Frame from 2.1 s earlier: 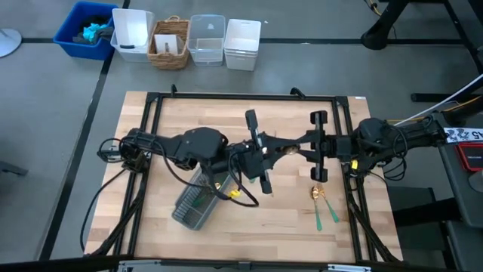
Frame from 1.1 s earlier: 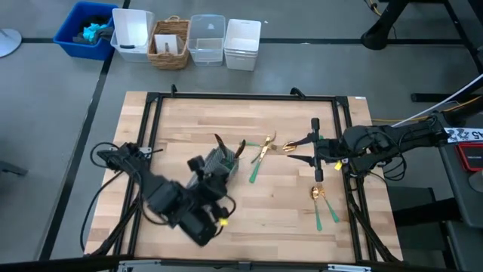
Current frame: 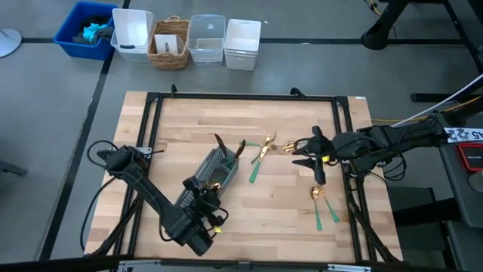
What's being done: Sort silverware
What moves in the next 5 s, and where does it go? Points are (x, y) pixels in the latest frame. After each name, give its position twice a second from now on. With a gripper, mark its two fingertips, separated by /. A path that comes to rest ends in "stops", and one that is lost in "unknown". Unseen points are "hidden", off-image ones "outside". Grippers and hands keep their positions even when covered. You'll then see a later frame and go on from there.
gold spoon with green handle: (317, 208) (317, 208) (317, 208) (317, 208) (317, 208) (317, 208) (315, 211) (301, 211) (272, 205) (251, 187) (223, 185)
robot's left gripper: (219, 186)/(220, 187) (220, 187)/(223, 193) (221, 188)/(224, 194) (223, 190)/(226, 196) (224, 190)/(227, 197) (224, 190)/(227, 197) (224, 190)/(227, 197) (226, 192)/(229, 198) (220, 180)/(224, 187) (211, 184)/(215, 191) (211, 183)/(216, 190)
robot's right gripper: (292, 162)/(292, 154) (305, 172)/(306, 165) (312, 180)/(313, 173) (314, 188)/(313, 181) (315, 192)/(314, 186) (315, 194)/(314, 188) (314, 192)/(313, 191) (301, 194)/(301, 193) (280, 186)/(280, 186) (268, 170)/(268, 170) (238, 173)/(238, 173)

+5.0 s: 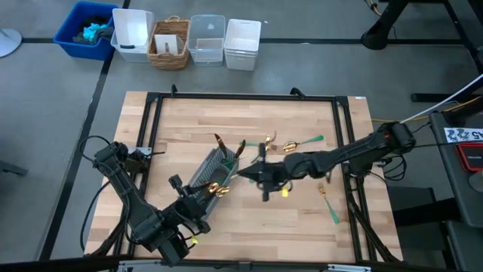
gold spoon with green handle: (223, 185) (212, 190) (210, 195) stops
robot's left gripper: (211, 183)/(216, 190) (209, 188)/(213, 195) (209, 189)/(213, 196) (213, 190)/(217, 197) (222, 185)/(226, 192) stops
robot's right gripper: (238, 173)/(238, 173) (224, 177)/(224, 177) (225, 180)/(224, 175) (260, 176)/(261, 170) (307, 186)/(308, 179) (325, 179)/(324, 174) (322, 184)/(321, 178) (321, 186)/(318, 181) (320, 186)/(318, 180) (320, 184)/(319, 178) (319, 190)/(318, 185)

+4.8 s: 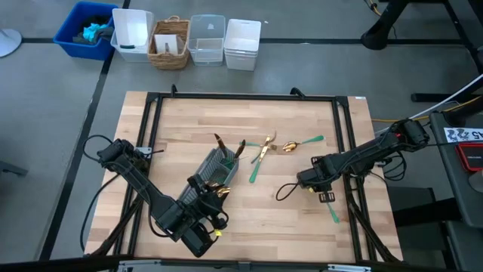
gold fork with green handle: (328, 203) (328, 206) (329, 209) (301, 203) (272, 198) (251, 180) (234, 164) (229, 162) stops
robot's left gripper: (225, 184)/(229, 191) (226, 185)/(230, 191) (226, 185)/(230, 191) (225, 185)/(229, 192) (213, 189)/(217, 196) (210, 191)/(213, 198) (210, 191)/(213, 198) (210, 191)/(213, 198) (217, 171)/(221, 177) (217, 123)/(221, 129) (250, 110)/(251, 117)
robot's right gripper: (320, 187)/(319, 181) (320, 190)/(319, 185) (321, 190)/(320, 189) (307, 194)/(307, 193) (273, 188)/(273, 187) (252, 176)/(252, 176) (235, 155)/(235, 155) (229, 159)/(229, 158) (235, 153)/(235, 144) (272, 128)/(273, 119) (297, 126)/(299, 118)

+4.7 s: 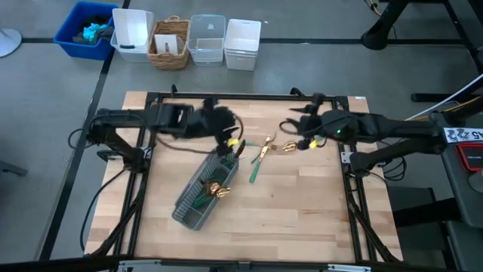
gold spoon with green handle: (303, 143) (303, 143) (303, 143) (303, 143) (302, 142) (300, 141) (302, 138) (302, 128) (297, 112) (272, 99) (248, 104)
robot's left gripper: (236, 119)/(238, 126) (250, 112)/(251, 118) (249, 108)/(250, 114) (245, 110)/(246, 116) (240, 104)/(240, 110) (231, 112)/(231, 117) (211, 118)/(211, 123) (209, 125)/(209, 131) (214, 126)/(213, 133) (213, 115)/(213, 123) (215, 105)/(216, 112)
robot's right gripper: (286, 119)/(289, 110) (291, 137)/(292, 129) (295, 143)/(295, 135) (299, 145)/(301, 138) (297, 145)/(298, 138) (295, 145)/(296, 139) (294, 142)/(294, 142) (297, 139)/(297, 139) (292, 119)/(292, 119) (265, 94)/(265, 94) (239, 104)/(239, 103)

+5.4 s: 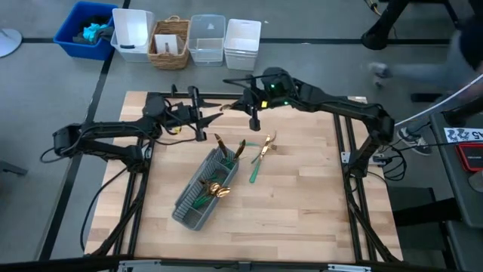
gold spoon with green handle: (238, 110) (237, 110) (235, 114) (223, 134) (210, 158) (196, 182) (200, 190) (208, 194) stops
robot's left gripper: (222, 106)/(223, 113) (224, 105)/(225, 110) (224, 107)/(224, 107) (214, 106)/(214, 106) (183, 130)/(183, 130) (190, 173)/(190, 173) (201, 189)/(201, 189) (205, 189)/(204, 190) stops
robot's right gripper: (230, 108)/(230, 107) (228, 109)/(228, 109) (228, 111)/(228, 108) (240, 104)/(241, 95) (267, 106)/(268, 98) (269, 109)/(270, 101) (271, 120)/(271, 112) (276, 141)/(276, 135) (274, 152)/(273, 145) (270, 156)/(267, 149) (270, 161)/(267, 154)

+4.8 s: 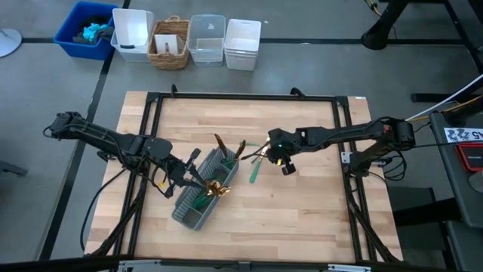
gold knife with green handle: (260, 159) (260, 159) (260, 159) (260, 159) (260, 159) (260, 160) (261, 161) (259, 159) (259, 158) (262, 156) (264, 146)
robot's left gripper: (207, 186)/(205, 189) (207, 186)/(205, 189) (207, 186)/(205, 188) (207, 186)/(205, 188) (207, 186)/(205, 189) (207, 186)/(205, 189) (207, 186)/(205, 189) (207, 186)/(205, 189) (207, 186)/(205, 189) (207, 186)/(205, 189) (212, 177)/(210, 180)
robot's right gripper: (271, 160)/(269, 153) (262, 152)/(261, 146) (266, 170)/(263, 165) (267, 168)/(264, 163) (263, 163)/(259, 159) (262, 163)/(259, 159) (262, 165)/(259, 161) (261, 162)/(260, 162) (263, 160)/(262, 159) (262, 159)/(261, 158) (269, 151)/(268, 150)

